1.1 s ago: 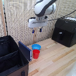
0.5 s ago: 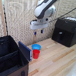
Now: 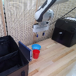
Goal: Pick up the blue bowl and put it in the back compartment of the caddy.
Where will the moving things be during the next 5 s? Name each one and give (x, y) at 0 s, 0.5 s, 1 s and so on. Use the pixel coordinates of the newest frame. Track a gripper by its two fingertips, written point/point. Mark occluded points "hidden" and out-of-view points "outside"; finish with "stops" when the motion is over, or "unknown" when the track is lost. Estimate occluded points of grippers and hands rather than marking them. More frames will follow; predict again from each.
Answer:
blue bowl: (36, 47) (36, 47) (36, 47) (36, 47) (36, 45) (36, 43) (38, 36) (32, 32) (26, 29) (20, 27) (11, 33)
gripper: (43, 35)/(38, 37) (43, 41)/(38, 42) (43, 45)/(37, 46) (42, 47)/(37, 48) (40, 47)/(39, 47) (41, 42)/(41, 42) (43, 35)/(42, 35) (40, 28)/(40, 28) (35, 23)/(35, 23) (26, 27)/(26, 27) (17, 32)/(16, 32)

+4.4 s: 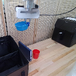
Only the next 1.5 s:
blue bowl: (22, 26) (13, 32) (4, 38) hidden
gripper: (28, 26)/(28, 26) (19, 31)/(18, 31) (9, 37)/(9, 37) (7, 40)/(3, 40)

